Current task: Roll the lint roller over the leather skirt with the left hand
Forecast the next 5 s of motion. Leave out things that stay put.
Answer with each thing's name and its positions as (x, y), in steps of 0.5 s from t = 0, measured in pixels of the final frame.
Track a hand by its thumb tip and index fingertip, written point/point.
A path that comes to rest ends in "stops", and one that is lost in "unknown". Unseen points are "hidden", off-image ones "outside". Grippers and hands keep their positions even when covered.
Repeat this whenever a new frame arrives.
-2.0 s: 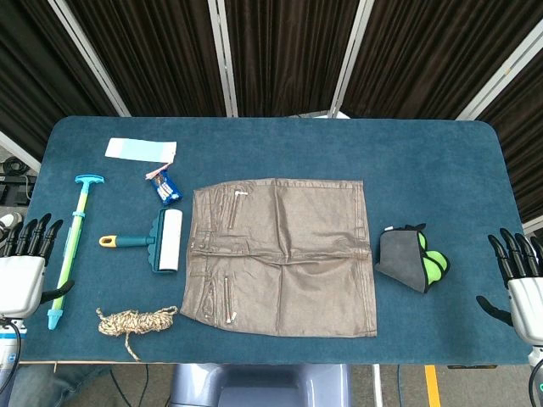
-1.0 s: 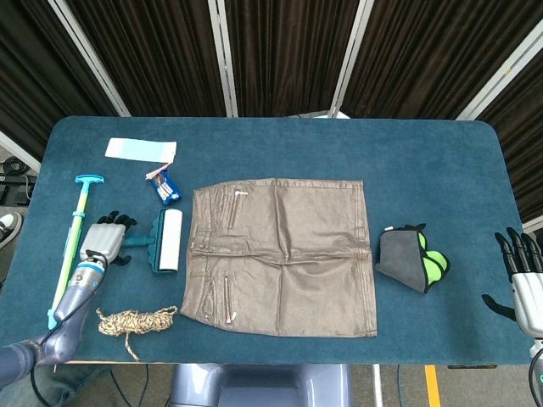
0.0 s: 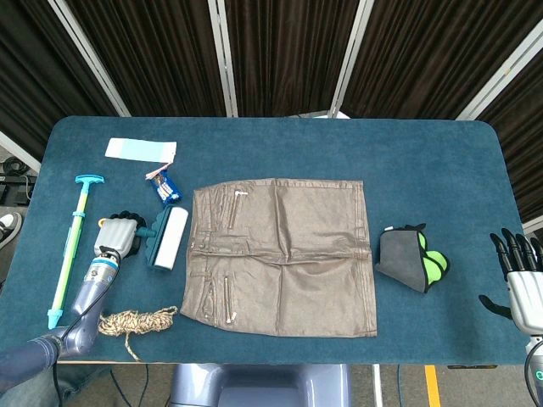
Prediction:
teal lint roller with white roll: (154, 235) (158, 226) (175, 228) (209, 240) (249, 258) (252, 264) (219, 261) (205, 261) (219, 266) (246, 277) (263, 283)
left robot hand: (138, 242)/(145, 224) (143, 235)/(148, 219) (159, 236)/(166, 219) (190, 248)/(199, 230) (231, 261)/(243, 246) (235, 266)/(246, 254) (202, 264)/(213, 250) (187, 262)/(198, 248) (201, 267)/(212, 253) (229, 278)/(241, 264) (247, 284)/(259, 270)
right robot hand: (479, 296)/(491, 234) (477, 296)/(489, 234) (477, 296)/(490, 234) (480, 295)/(495, 233) (487, 293)/(503, 231) (492, 293)/(511, 231) (489, 294)/(505, 231) (487, 294)/(503, 231) (488, 294)/(504, 231) (490, 293)/(507, 231) (491, 293)/(510, 231)

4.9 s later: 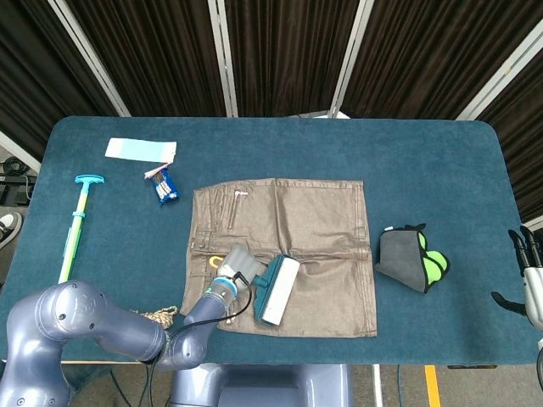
teal lint roller with white roll: (264, 283) (259, 282) (219, 268) (194, 259) (221, 266) (249, 278) (246, 275) (212, 259) (172, 237) (144, 241) (145, 243)
left robot hand: (248, 284)/(260, 270) (243, 282)/(255, 269) (203, 269)/(214, 254) (177, 260)/(187, 244) (206, 266)/(216, 251) (235, 278)/(245, 263) (231, 276)/(242, 261) (196, 258)/(206, 242) (154, 241)/(160, 224) (124, 247)/(131, 229) (117, 256)/(129, 213)
right robot hand: (491, 293)/(510, 231) (491, 293)/(510, 231) (489, 294)/(505, 231) (485, 294)/(501, 231) (490, 293)/(507, 231) (490, 294)/(507, 231) (490, 294)/(507, 232) (489, 294)/(505, 232) (483, 295)/(496, 233) (480, 296)/(493, 234) (478, 297)/(491, 235)

